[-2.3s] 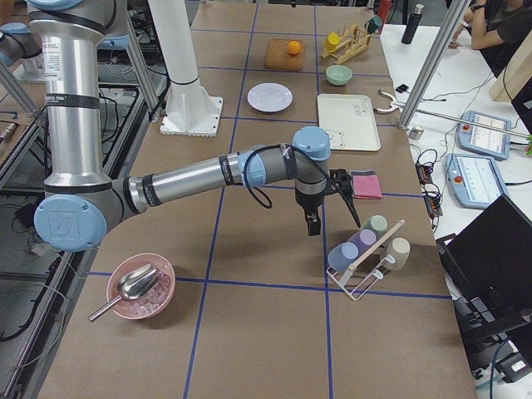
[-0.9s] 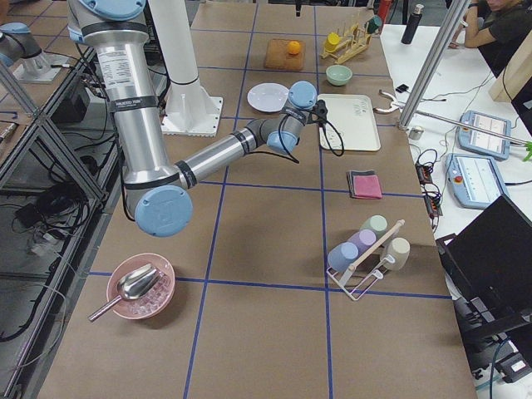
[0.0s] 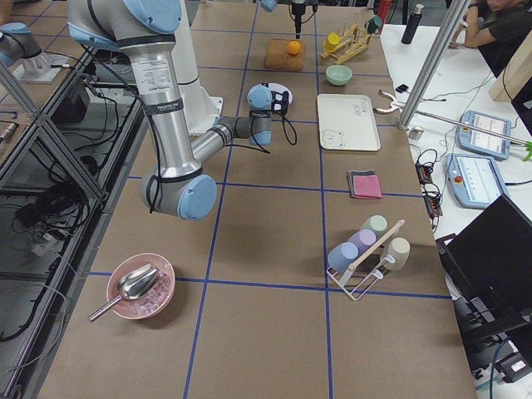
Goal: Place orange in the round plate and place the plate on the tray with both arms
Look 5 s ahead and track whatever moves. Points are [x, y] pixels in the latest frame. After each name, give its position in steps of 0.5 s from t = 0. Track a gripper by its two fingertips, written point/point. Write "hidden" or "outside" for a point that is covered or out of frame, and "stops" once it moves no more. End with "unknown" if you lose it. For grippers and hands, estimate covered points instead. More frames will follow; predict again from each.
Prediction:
orange: [293, 47] [293, 47] [293, 47] [293, 47] [294, 50] [296, 54] [296, 60] [288, 70] [276, 77] [268, 83] [265, 86]
robot's left gripper: [298, 33]/[298, 41] [298, 38]/[298, 46] [298, 42]/[298, 50] [296, 44]/[296, 51] [294, 46]/[295, 53] [297, 47]/[297, 53] [297, 59]/[299, 65] [288, 69]/[290, 75] [276, 76]/[277, 82] [267, 83]/[268, 90] [266, 85]/[267, 91]
robot's right gripper: [265, 93]/[263, 112] [262, 93]/[260, 111] [261, 93]/[259, 112] [260, 94]/[259, 112] [260, 93]/[258, 111] [263, 90]/[262, 108] [268, 93]/[267, 111] [272, 96]/[271, 113] [275, 96]/[273, 113] [273, 95]/[271, 110] [271, 101]/[271, 103]

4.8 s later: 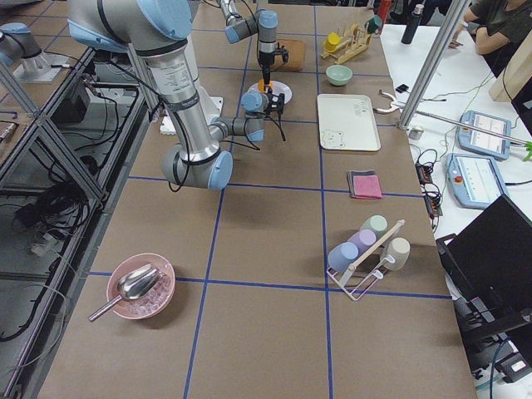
orange: [265, 86] [267, 84] [270, 80] [273, 76] [292, 65] [325, 75] [337, 93] [349, 110] [348, 113] stops
white round plate: [269, 95] [270, 90] [271, 85] [272, 80] [288, 67] [319, 76] [331, 93] [342, 109] [341, 113] [340, 117] [340, 118]
robot's left gripper: [266, 85]/[267, 91] [267, 83]/[268, 90] [272, 77]/[273, 84] [276, 58]/[276, 65] [287, 39]/[284, 47] [302, 28]/[298, 38] [310, 27]/[306, 37] stops
robot's right gripper: [272, 97]/[271, 107] [270, 101]/[270, 102] [270, 99]/[270, 100] [272, 87]/[272, 88] [285, 76]/[285, 77] [311, 83]/[311, 84] [326, 97]/[326, 98] [330, 109]/[329, 110] [329, 112]/[328, 114] [333, 109]/[323, 122] [324, 108]/[317, 125]

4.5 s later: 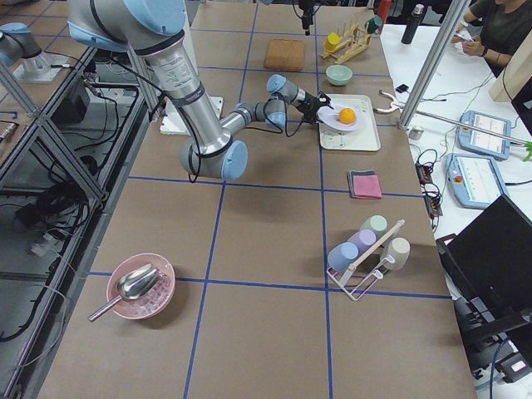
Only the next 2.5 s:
robot's left gripper: [312, 25]/[308, 35] [313, 26]/[309, 36] [313, 29]/[308, 40] [315, 17]/[309, 26] [312, 7]/[308, 15] [307, 5]/[303, 13]
robot's right gripper: [332, 110]/[324, 121] [325, 108]/[318, 124] [319, 115]/[321, 132] [340, 147]/[345, 167] [335, 197]/[342, 221] [299, 240]/[302, 267]

